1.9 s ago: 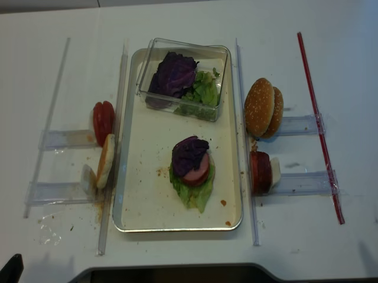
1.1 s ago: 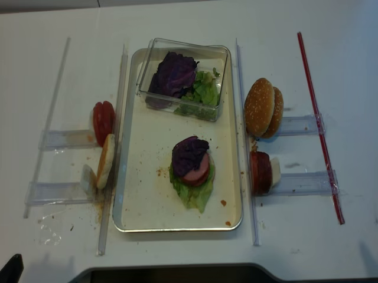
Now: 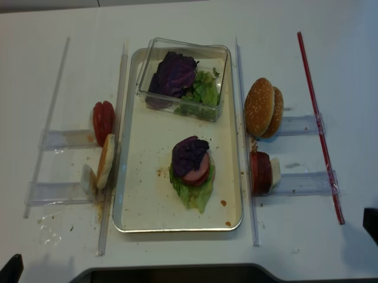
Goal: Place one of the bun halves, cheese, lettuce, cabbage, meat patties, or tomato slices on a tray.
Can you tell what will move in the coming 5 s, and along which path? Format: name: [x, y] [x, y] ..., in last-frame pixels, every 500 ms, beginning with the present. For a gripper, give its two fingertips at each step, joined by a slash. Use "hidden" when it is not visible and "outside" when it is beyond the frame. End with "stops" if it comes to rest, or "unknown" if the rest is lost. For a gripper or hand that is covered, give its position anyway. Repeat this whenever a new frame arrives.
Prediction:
right gripper: outside outside outside outside outside [242, 90]/[283, 90] [235, 95]/[278, 97] [231, 100]/[273, 103] [235, 107]/[268, 106] [241, 109]/[263, 108] [243, 111]/[262, 109]

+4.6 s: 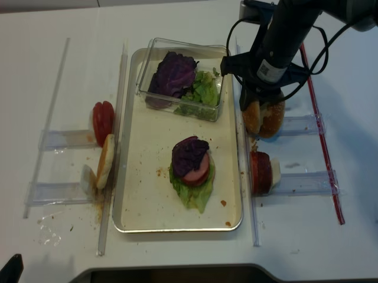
sesame top bun: [252, 106] [253, 107] [253, 107] [254, 109] [254, 110] [249, 93] [247, 90] [236, 85] [218, 90] [181, 109] [171, 136]
sesame bun with torn crust: [270, 112] [270, 112] [270, 112] [270, 112] [270, 113] [264, 117] stops
right gripper: [243, 110]/[262, 108] [244, 111]/[262, 109] [245, 112]/[263, 110] [245, 115]/[263, 113] [246, 117]/[263, 114] [241, 100]/[258, 97] [239, 97]/[256, 94] [228, 91]/[245, 89] [211, 98]/[227, 95] [174, 114]/[190, 113] [165, 138]/[180, 137]

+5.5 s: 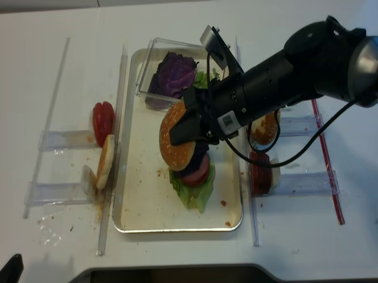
sesame top bun: [178, 135] [181, 133] [184, 141] [186, 147] [187, 152] [189, 155] stops
right gripper: [171, 140]/[185, 140] [174, 137]/[189, 138] [178, 143]/[192, 144] [181, 147]/[195, 148] [183, 152]/[198, 155] [185, 154]/[203, 159] [187, 148]/[206, 156] [196, 141]/[215, 148] [212, 120]/[233, 122] [227, 98]/[251, 98] [249, 83]/[275, 81]

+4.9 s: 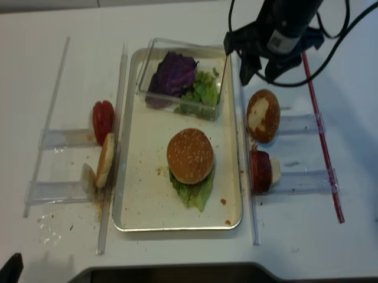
right gripper: [243, 84]/[269, 82] [281, 77]/[308, 76] [311, 112]/[336, 111] [341, 146]/[364, 147] [357, 164]/[377, 165] outside outside outside outside outside outside

